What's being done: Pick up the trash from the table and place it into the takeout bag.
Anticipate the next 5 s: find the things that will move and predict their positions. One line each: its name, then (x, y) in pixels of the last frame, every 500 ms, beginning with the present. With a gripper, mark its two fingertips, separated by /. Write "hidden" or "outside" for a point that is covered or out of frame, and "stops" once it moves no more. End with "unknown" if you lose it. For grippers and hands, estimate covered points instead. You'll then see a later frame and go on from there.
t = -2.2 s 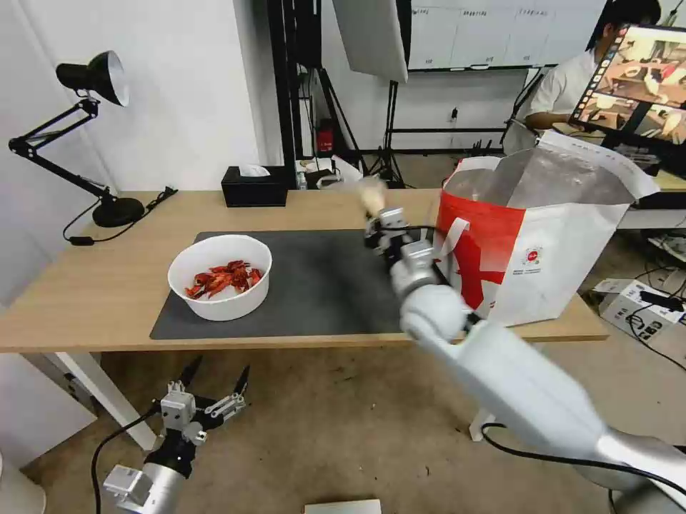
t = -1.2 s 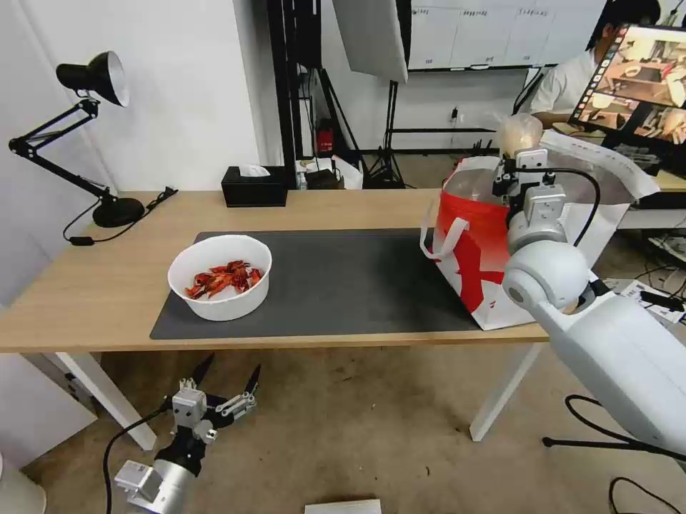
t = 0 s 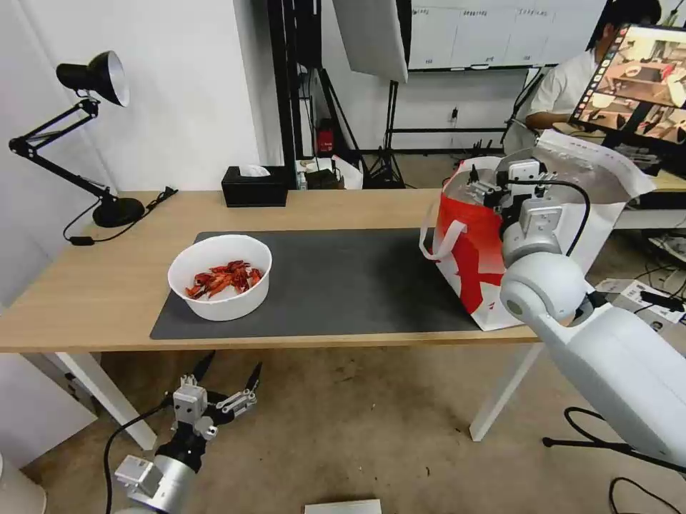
robot's left gripper: (213, 354)/(261, 365) (212, 350)/(261, 360) (213, 349)/(262, 359) (212, 353)/(260, 363) (211, 355)/(259, 365) (210, 355)/(259, 365) (193, 319)/(243, 327) (164, 253)/(212, 260) (158, 255)/(201, 254) (151, 283)/(191, 273) (156, 289)/(191, 273)
robot's right gripper: (533, 160)/(474, 168) (513, 162)/(457, 167) (466, 251)/(424, 264) (474, 339)/(431, 354) (472, 346)/(428, 360) stops

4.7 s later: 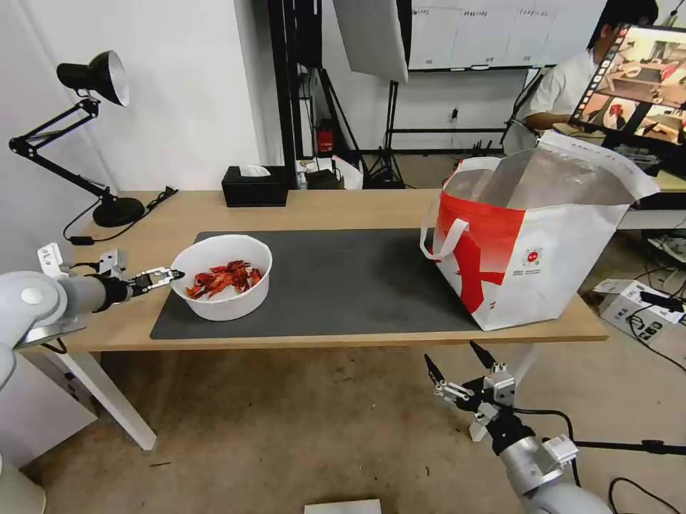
white bowl with crayfish shells: (220, 277) (220, 277) (220, 280) (225, 282) (257, 237) (337, 170) (443, 127) (521, 122) (513, 149) (529, 175) (535, 196)
robot's left gripper: (148, 289)/(184, 273) (161, 288)/(195, 273) (176, 281)/(192, 274) (188, 280)/(188, 280) (213, 228)/(214, 228) (292, 154)/(292, 154) (392, 98)/(392, 98) (469, 104)/(469, 104) (463, 122)/(463, 122) (485, 144)/(485, 144) (496, 165)/(497, 165)

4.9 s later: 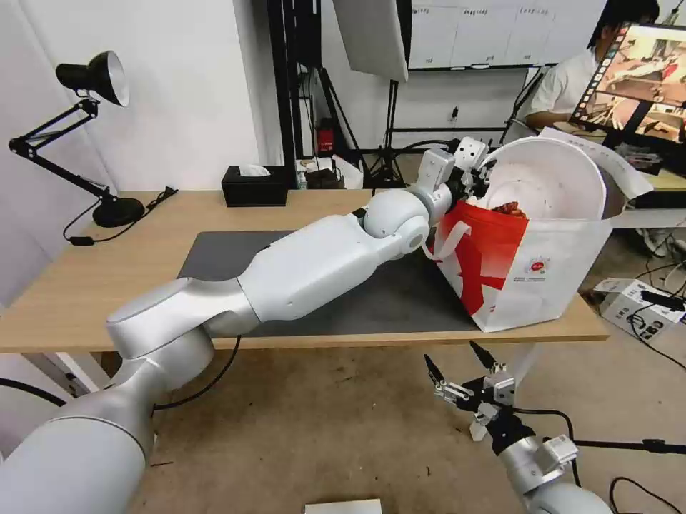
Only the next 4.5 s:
white bowl with crayfish shells: (540, 192) (512, 214) hidden hidden hidden hidden hidden hidden hidden hidden
robot's left gripper: (496, 161)/(496, 161) (492, 171)/(503, 177) (485, 173)/(520, 192) (484, 149)/(533, 171) (467, 117)/(523, 130) (397, 115)/(449, 122) (304, 168)/(348, 178) (250, 234)/(293, 249) (190, 289)/(237, 296) (156, 338)/(206, 338)

